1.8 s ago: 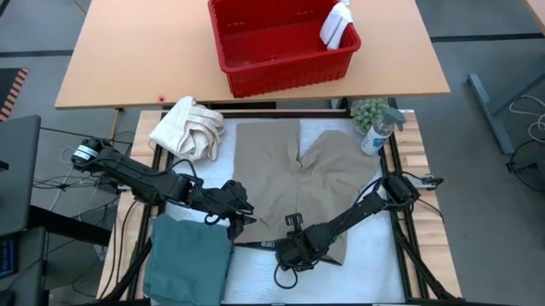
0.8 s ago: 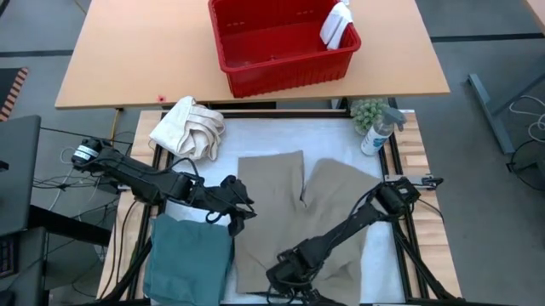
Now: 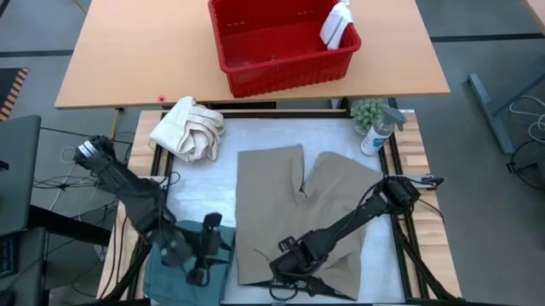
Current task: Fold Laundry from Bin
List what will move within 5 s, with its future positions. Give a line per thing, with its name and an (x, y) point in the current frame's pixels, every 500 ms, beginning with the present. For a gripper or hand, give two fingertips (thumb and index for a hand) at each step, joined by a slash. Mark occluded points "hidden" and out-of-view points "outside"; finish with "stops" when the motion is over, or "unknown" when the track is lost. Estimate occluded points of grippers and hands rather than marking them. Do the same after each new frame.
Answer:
khaki shorts: (301, 221) (297, 203) (294, 199) (294, 199) (294, 199) (295, 198) (298, 200) (301, 207) (299, 217) (297, 226) (296, 229)
robot's left gripper: (233, 250)/(230, 261) (241, 272)/(241, 272) (258, 255)/(258, 255) (259, 264)/(259, 264) (263, 264)/(263, 264) (271, 256)/(271, 256) (267, 255)/(267, 255) (266, 251)/(266, 251) (235, 264)/(235, 264) (244, 253)/(244, 253) (245, 241)/(245, 241)
robot's right gripper: (296, 274)/(296, 273) (288, 245)/(287, 244) (278, 224)/(278, 223) (276, 223)/(276, 222) (279, 227)/(279, 227) (278, 224)/(278, 224) (279, 247)/(279, 246) (282, 261)/(282, 261) (279, 271)/(279, 270) (282, 287)/(281, 286) (284, 296)/(281, 288)

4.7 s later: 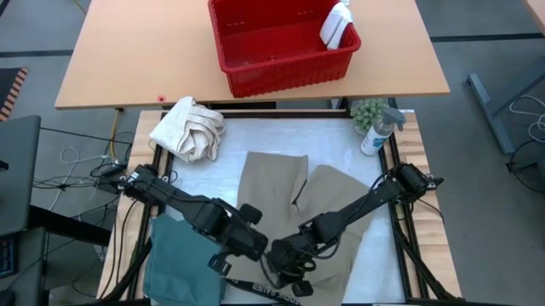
khaki shorts: (296, 229) (296, 229) (296, 224) (294, 215) (292, 200) (289, 186) (288, 177) (279, 177) (267, 180) stops
robot's left gripper: (244, 247)/(244, 247) (243, 242)/(243, 242) (244, 243)/(244, 243) (240, 221)/(240, 221) (233, 190)/(233, 190) (251, 185)/(251, 185) (250, 183)/(250, 183) (228, 194)/(228, 194) (224, 184)/(224, 184) (244, 189)/(246, 194) (271, 217)/(270, 229)
robot's right gripper: (282, 291)/(280, 287) (289, 298)/(287, 292) (289, 299)/(289, 299) (285, 257)/(285, 257) (269, 216)/(269, 214) (307, 183)/(307, 181) (331, 181)/(332, 180) (335, 182)/(335, 180) (336, 180)/(334, 174) (335, 203)/(330, 191) (329, 198)/(326, 186)

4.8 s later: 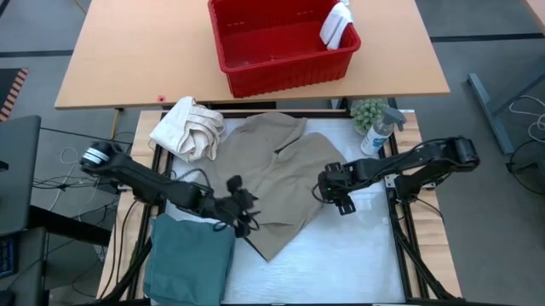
khaki shorts: (267, 180) (267, 180) (267, 179) (266, 179) (265, 179) (265, 179) (264, 179) (263, 178) (268, 180) (285, 190) (296, 198)
robot's left gripper: (259, 200)/(261, 211) (269, 245)/(265, 256) (277, 253)/(274, 265) (279, 245)/(279, 258) (278, 245)/(278, 257) (274, 245)/(275, 258) (265, 245)/(266, 254) (263, 247)/(263, 247) (258, 242)/(258, 242) (238, 254)/(238, 254) (240, 253)/(240, 253)
robot's right gripper: (332, 199)/(328, 187) (328, 197)/(325, 185) (325, 194)/(325, 182) (324, 194)/(323, 182) (322, 191)/(322, 179) (322, 191)/(322, 179) (321, 192)/(321, 181) (323, 189)/(323, 189) (331, 198)/(331, 198) (343, 237)/(343, 237) (341, 202)/(341, 201)

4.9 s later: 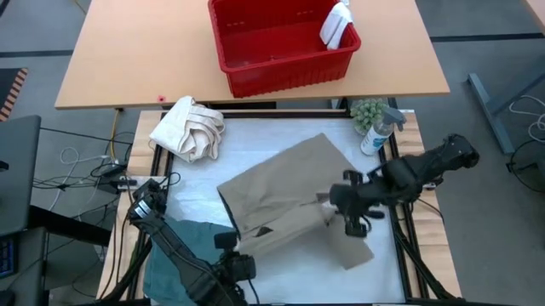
khaki shorts: (296, 201) (293, 190) (288, 178) (280, 173) (272, 168) (266, 165) (265, 165) (264, 165) (265, 166) (265, 167) (267, 174)
human hand: outside outside outside outside outside (307, 299)/(303, 288) (315, 284)/(316, 270) outside outside outside outside
robot's left gripper: (237, 257)/(237, 257) (248, 235)/(248, 235) (249, 215)/(249, 215) (235, 192)/(235, 192) (210, 184)/(210, 184) (199, 175)/(199, 175) (196, 170)/(199, 172) (205, 151)/(212, 154) (249, 158)/(254, 163) (234, 178)/(238, 182) (231, 188)/(234, 193)
robot's right gripper: (338, 210)/(338, 210) (334, 185)/(334, 185) (317, 160)/(317, 160) (295, 141)/(295, 140) (279, 136)/(278, 135) (276, 129)/(276, 129) (284, 123)/(285, 114) (298, 115)/(300, 106) (314, 139)/(316, 132) (326, 145)/(329, 139) (305, 136)/(309, 129)

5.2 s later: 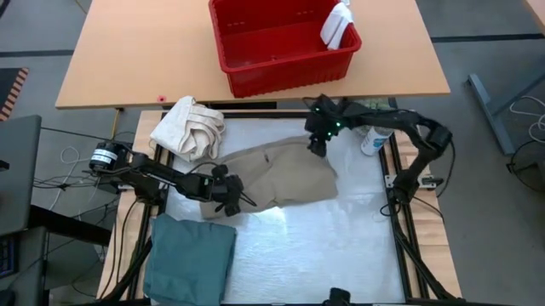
human hand: outside outside outside (348, 300)/(351, 288) (368, 296)/(374, 284) outside outside outside outside outside outside
robot's right gripper: (306, 147)/(309, 138) (312, 153)/(311, 143) (315, 151)/(315, 149) (312, 125)/(312, 125) (317, 117)/(317, 110) (322, 154)/(320, 147) (335, 189)/(331, 178) (329, 192)/(325, 180) (335, 178)/(334, 177) (335, 168)/(334, 166) (336, 154)/(336, 146)

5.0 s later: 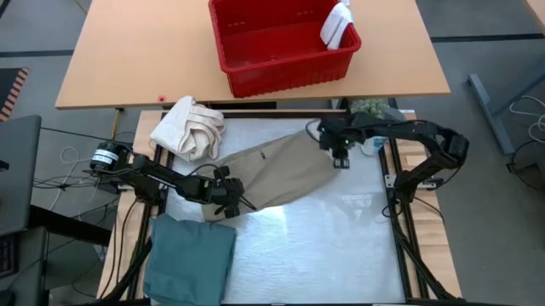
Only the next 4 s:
robot's left gripper: (234, 190)/(236, 196) (246, 178)/(248, 183) (243, 161)/(247, 165) (231, 154)/(235, 158) (225, 161)/(229, 168) (216, 163)/(220, 171) (205, 169)/(209, 177) (209, 177)/(211, 183) (215, 163)/(215, 163)
robot's right gripper: (336, 154)/(336, 146) (291, 141)/(293, 135) (289, 146)/(291, 142) (283, 147)/(284, 142) (287, 159)/(287, 150) stops

